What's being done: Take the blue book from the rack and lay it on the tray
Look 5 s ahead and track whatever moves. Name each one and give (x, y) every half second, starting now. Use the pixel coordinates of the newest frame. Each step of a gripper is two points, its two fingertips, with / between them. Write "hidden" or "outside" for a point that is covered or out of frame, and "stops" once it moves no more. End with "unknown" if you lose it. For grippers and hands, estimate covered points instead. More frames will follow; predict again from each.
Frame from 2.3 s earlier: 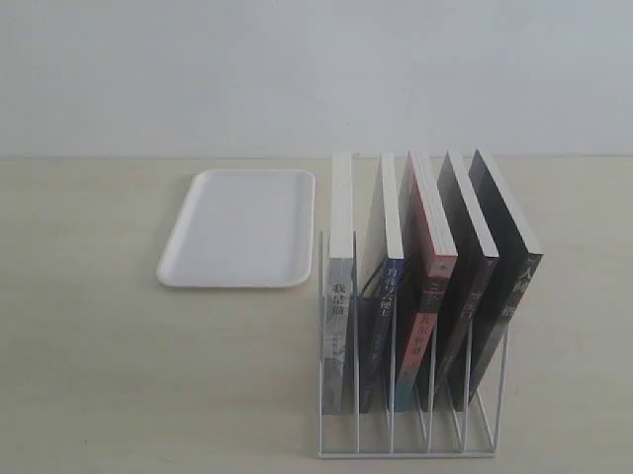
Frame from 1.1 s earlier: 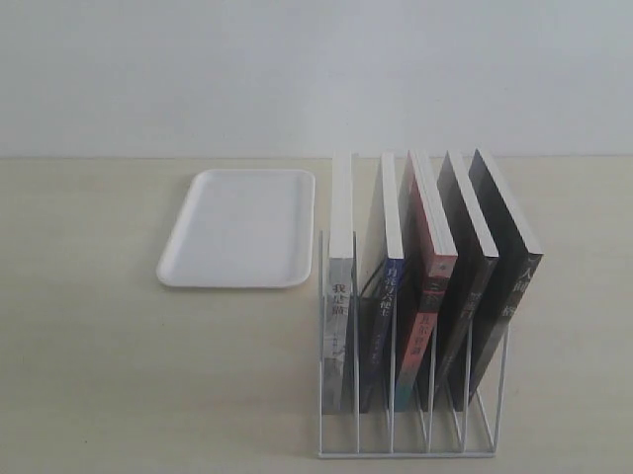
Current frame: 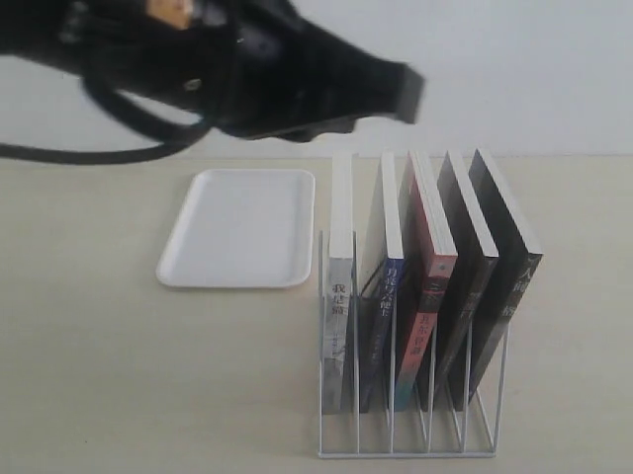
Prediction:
dark brown book: (457, 275) (457, 275) (457, 275) (457, 275) (457, 275) (457, 275) (457, 275) (453, 274) (450, 263) (457, 232) (464, 203)
black gripper: (299, 139)/(346, 131) (427, 121)/(478, 123) (450, 147)/(527, 144) (452, 169)/(526, 168) (455, 191)/(526, 192) (451, 209)/(522, 211) (436, 218)/(513, 218) (442, 228)/(500, 227) (455, 212)/(482, 210) (461, 165)/(490, 162) (470, 122)/(502, 119)

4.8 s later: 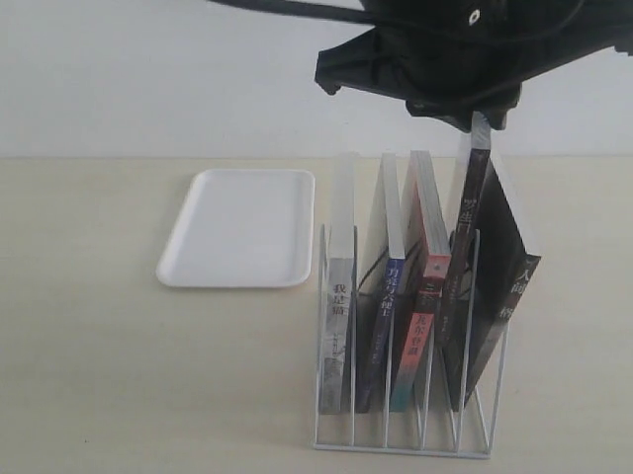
dark brown book: (462, 209) (467, 193) (465, 196) (458, 222) (455, 247) (449, 264) (449, 277) (452, 286) stops
black gripper: (467, 131)/(497, 128) (474, 109)/(508, 106) (471, 113)/(505, 110) (462, 149)/(492, 147) (460, 184)/(489, 182) (453, 203)/(483, 200) (432, 185)/(472, 185) (385, 149)/(437, 154) (311, 158)/(360, 168) (307, 192)/(354, 204) (313, 215)/(358, 227)

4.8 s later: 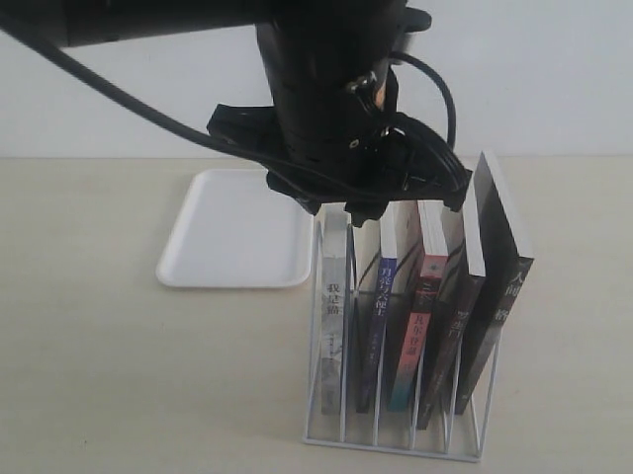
grey-white book: (334, 277) (334, 277) (334, 277) (335, 277) (335, 277) (330, 276) (327, 240) (332, 231) (341, 239) (339, 262) (333, 286)
black gripper: (313, 214)/(357, 226) (314, 216)/(358, 228) (315, 218)/(359, 230) (315, 221)/(359, 232) (316, 229)/(356, 240) (314, 225)/(347, 232) (313, 156)/(347, 162) (323, 140)/(358, 146) (338, 153)/(372, 160) (335, 168)/(376, 177) (327, 178)/(378, 190)

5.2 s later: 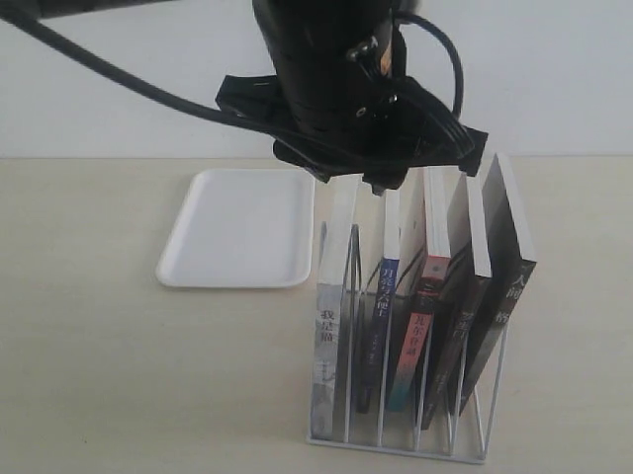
blue book: (381, 277) (381, 277) (381, 277) (381, 277) (381, 277) (380, 277) (378, 276) (375, 220) (373, 164) (342, 104) (232, 69)
black gripper: (323, 182)/(379, 195) (340, 193)/(394, 206) (357, 204)/(410, 217) (363, 210)/(414, 223) (362, 212)/(410, 226) (373, 221)/(411, 231) (375, 232)/(404, 240) (359, 156)/(393, 164) (344, 79)/(383, 89) (324, 0)/(365, 8) outside

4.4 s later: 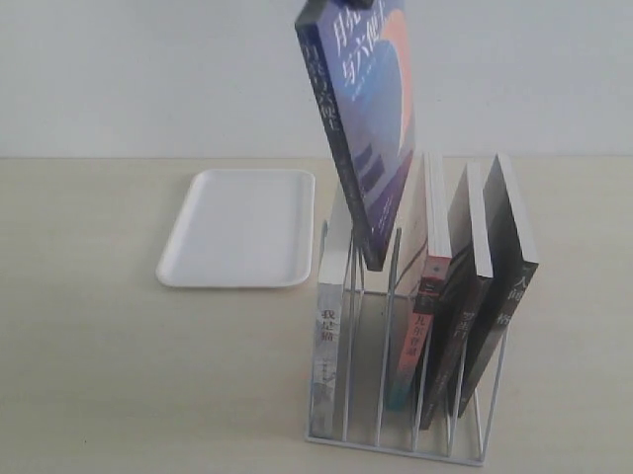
blue book: (364, 111) (254, 76) (143, 41) (74, 15) (84, 32) (111, 117) (173, 148) (204, 168) (207, 178) (200, 162) (223, 162)
black gripper: (324, 0)/(365, 8) outside outside outside outside (24, 87)/(47, 65) (99, 119)/(120, 100) (134, 136)/(149, 120) (139, 149)/(150, 134) (135, 130)/(150, 115) (158, 132)/(175, 116)

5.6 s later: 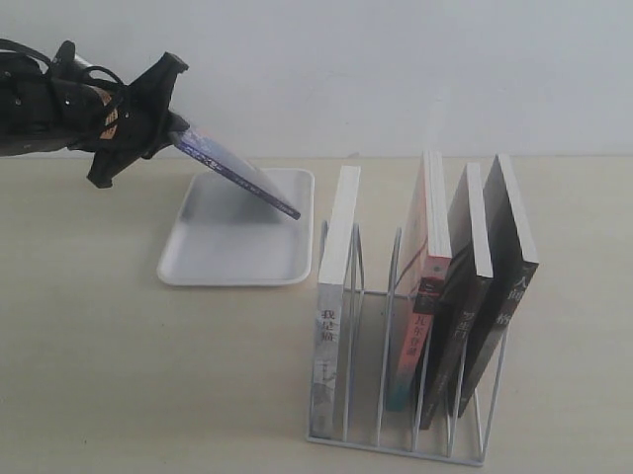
blue book: (233, 170) (243, 164) (243, 170) (255, 174) (262, 182) (240, 218) stops
white tray: (242, 227) (242, 227) (245, 228) (256, 230) (267, 232) stops
black gripper: (172, 142)/(189, 125) (180, 139)/(199, 119) (181, 145)/(208, 110) (194, 152)/(222, 119) (199, 166)/(228, 140) (157, 144)/(187, 119) (98, 131)/(107, 118) (66, 130)/(66, 118) (73, 187)/(72, 177) (77, 197)/(77, 188) outside

